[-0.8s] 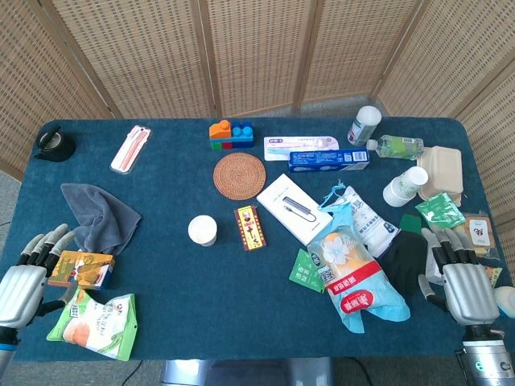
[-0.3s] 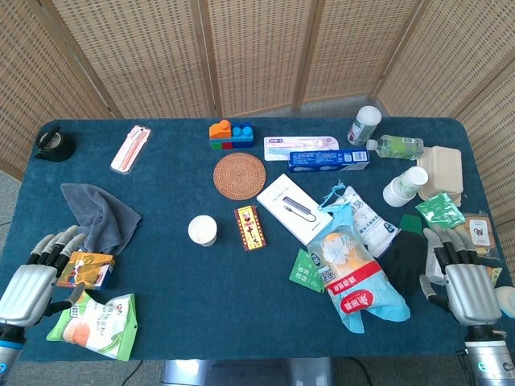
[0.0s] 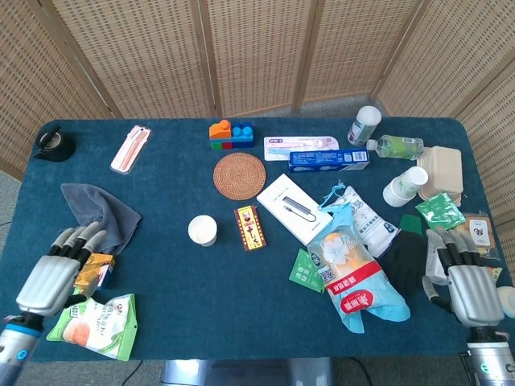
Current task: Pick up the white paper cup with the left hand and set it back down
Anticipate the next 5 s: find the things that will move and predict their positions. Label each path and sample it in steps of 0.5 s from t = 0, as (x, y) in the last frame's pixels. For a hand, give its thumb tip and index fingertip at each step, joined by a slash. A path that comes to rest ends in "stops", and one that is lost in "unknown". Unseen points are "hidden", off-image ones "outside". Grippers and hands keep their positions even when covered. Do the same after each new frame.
white paper cup: (203, 231) (203, 231) (203, 231) (203, 231) (204, 232) (199, 229) (183, 229) (189, 236) (195, 239) stops
left robot hand: (97, 279)/(105, 232) (138, 266)/(154, 223) (171, 257)/(187, 216) (193, 251)/(209, 213) (203, 248)/(217, 216) (198, 241)/(211, 215) (185, 239)/(198, 218) (193, 245)/(208, 228) (202, 249)/(221, 224) (187, 251)/(210, 219) (167, 249)/(185, 214)
right robot hand: (425, 278)/(428, 231) (431, 278)/(438, 232) (435, 278)/(442, 232) (438, 278)/(445, 232) (440, 278)/(447, 232) (440, 278)/(447, 232) (439, 277)/(446, 232) (441, 278)/(449, 232) (445, 280)/(453, 233) (440, 279)/(448, 233) (438, 280)/(444, 232)

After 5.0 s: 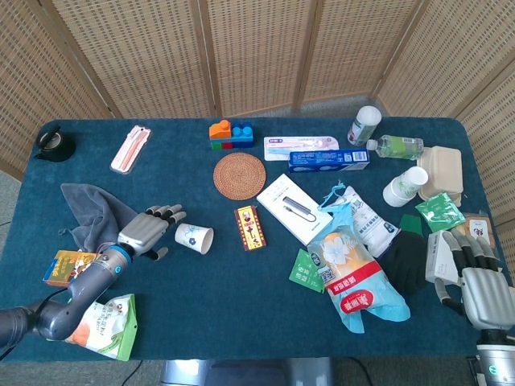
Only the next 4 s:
white paper cup: (195, 239) (194, 239) (193, 237) (188, 225) (188, 225) (188, 234) (191, 242) stops
left robot hand: (167, 249)/(185, 214) (174, 247)/(190, 219) (179, 242)/(194, 220) (175, 230)/(191, 208) (179, 230)/(194, 210) (181, 238)/(200, 217) (183, 245)/(209, 220) (166, 245)/(191, 208) (134, 242)/(152, 201)
right robot hand: (438, 280)/(444, 232) (440, 281)/(448, 234) (443, 282)/(451, 235) (443, 282)/(452, 235) (443, 282)/(452, 235) (443, 282)/(452, 235) (446, 282)/(455, 236) (445, 281)/(454, 234) (441, 275)/(448, 230)

